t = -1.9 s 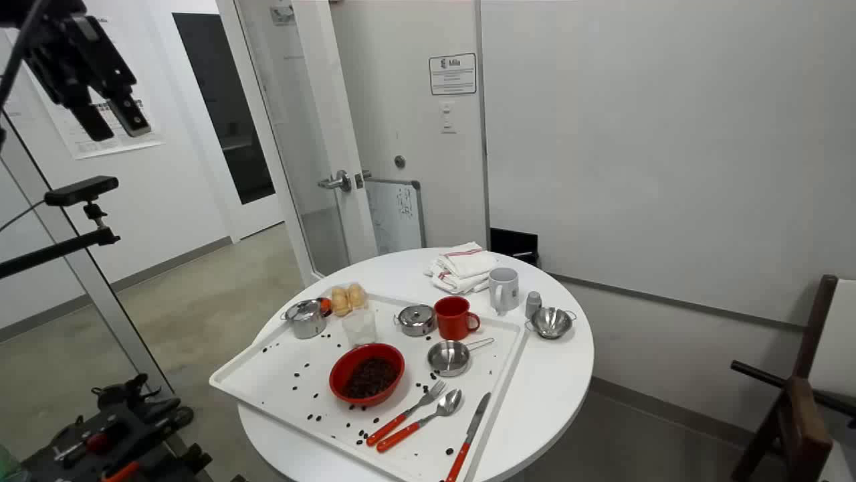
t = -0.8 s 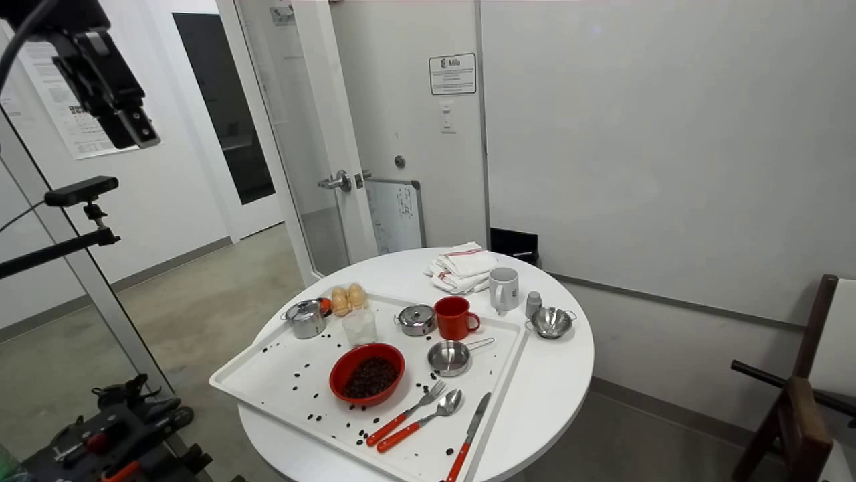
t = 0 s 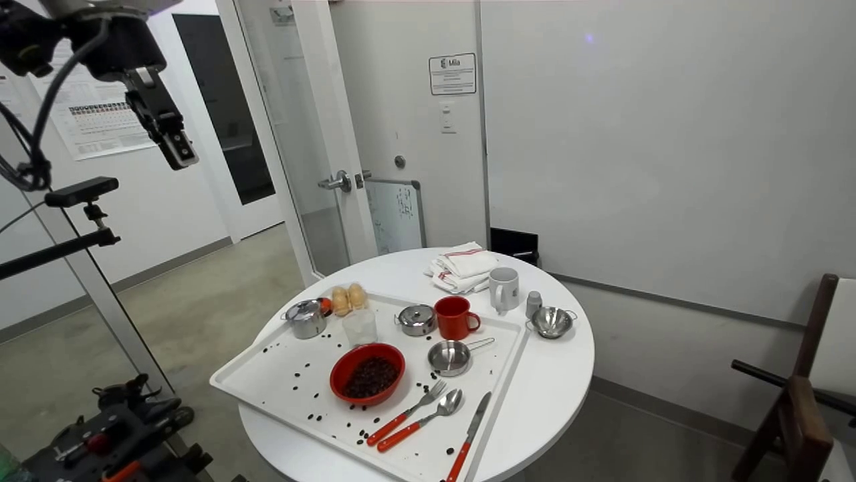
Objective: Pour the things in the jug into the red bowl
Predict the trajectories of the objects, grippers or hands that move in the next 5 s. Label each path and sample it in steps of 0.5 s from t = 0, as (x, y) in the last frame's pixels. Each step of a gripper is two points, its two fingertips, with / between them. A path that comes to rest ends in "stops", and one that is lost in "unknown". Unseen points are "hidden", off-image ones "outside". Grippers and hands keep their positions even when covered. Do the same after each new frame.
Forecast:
gripper: (193, 162)/(185, 168) (190, 175)/(168, 190) (253, 185)/(236, 199) (271, 186)/(253, 196) (317, 157)/(290, 165) (350, 166)/(332, 167) (346, 201)/(339, 194) (346, 206)/(342, 197) (343, 227)/(353, 215) (359, 261)/(379, 248) (362, 273)/(388, 261)

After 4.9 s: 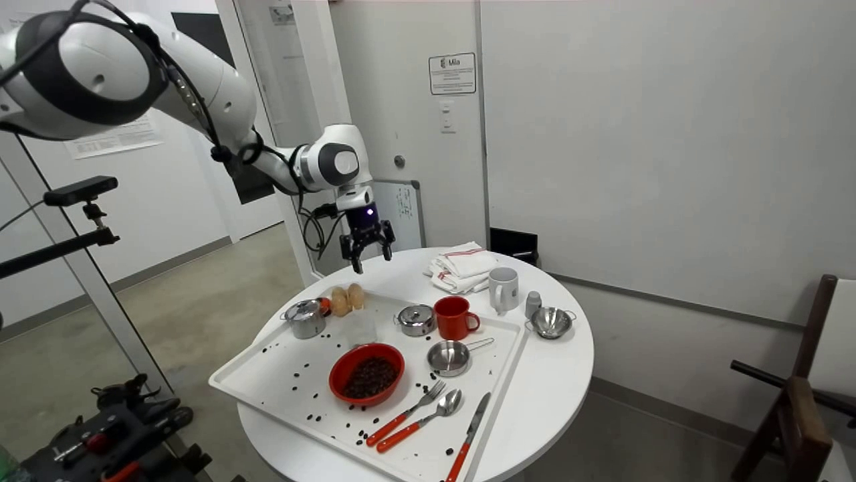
gripper: (363, 274)/(389, 261) (361, 276)/(391, 262) (338, 288)/(372, 275) (356, 297)/(391, 290) (346, 280)/(379, 275) (347, 283)/(379, 277) (341, 296)/(374, 290) (337, 307)/(367, 302) (340, 314)/(366, 310) (341, 310)/(374, 305) (348, 311)/(380, 307)

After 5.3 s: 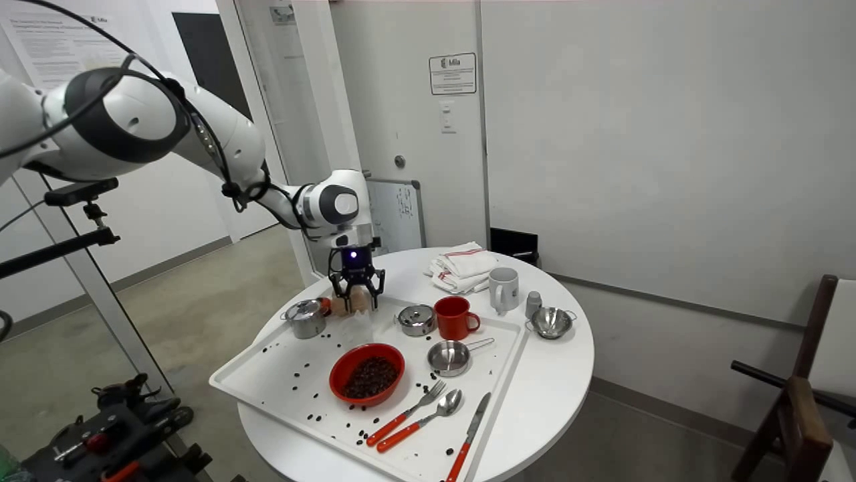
clear plastic jug: (354, 332) (356, 330) (360, 327) (365, 305) (369, 298) (383, 301) (373, 296) (362, 307) (352, 315) (361, 322) (369, 316)
gripper: (353, 313)/(376, 310) (357, 313)/(365, 312) (359, 305)/(368, 304) (360, 279)/(369, 277) (368, 274)/(377, 272) (377, 276)/(386, 274) (367, 270)/(376, 268) (357, 283)/(367, 282) (344, 287)/(353, 285) (357, 301)/(367, 300) (365, 292)/(375, 291)

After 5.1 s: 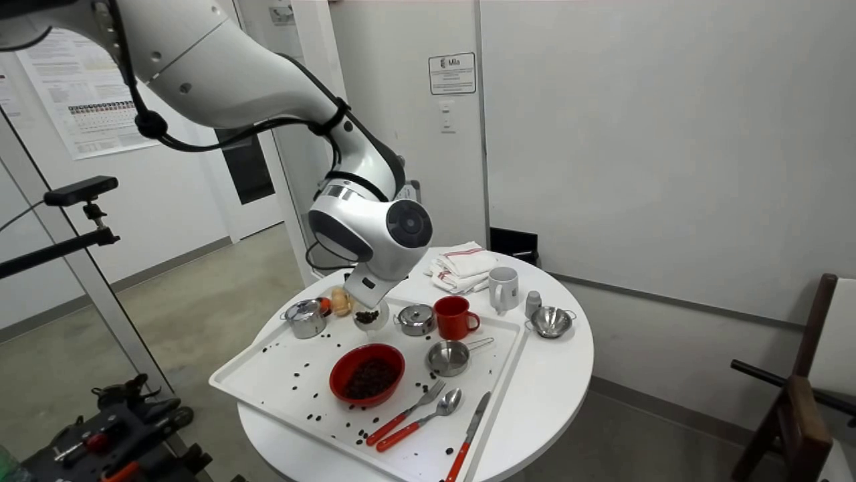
clear plastic jug: (370, 315) (365, 318) (355, 318) (344, 310) (325, 292) (316, 282) (318, 272) (314, 264) (312, 261) (329, 270) (348, 281)
gripper: (365, 291)/(375, 290) (364, 294)/(373, 293) (350, 300)/(359, 299) (347, 287)/(356, 286) (336, 272)/(345, 272) (329, 265)/(337, 265) (332, 259)/(341, 258) (331, 252)/(339, 251) (330, 249)/(337, 249) (335, 254)/(342, 254) (360, 272)/(368, 271)

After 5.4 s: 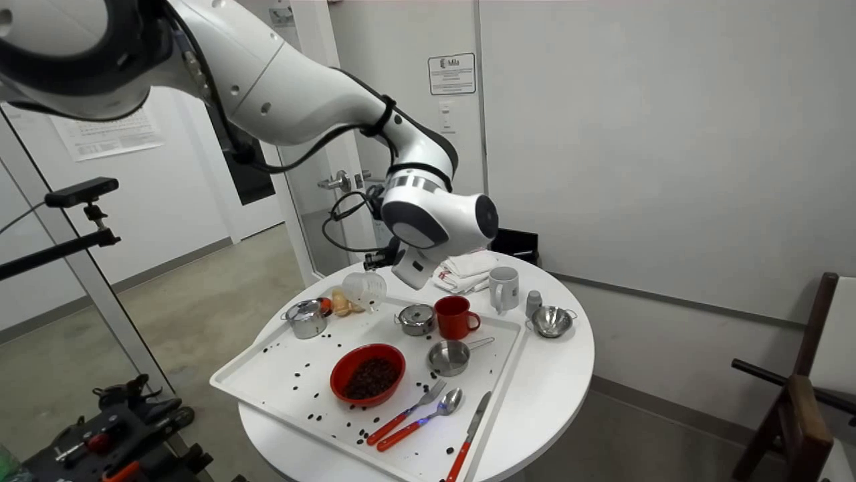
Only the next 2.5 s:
clear plastic jug: (364, 289) (367, 298) (374, 305) (377, 305) (374, 313) (373, 322)
gripper: (365, 270)/(373, 269) (360, 278)/(368, 275) (364, 283)/(370, 279) (365, 283)/(371, 278) (357, 293)/(363, 289) (357, 304)/(363, 299)

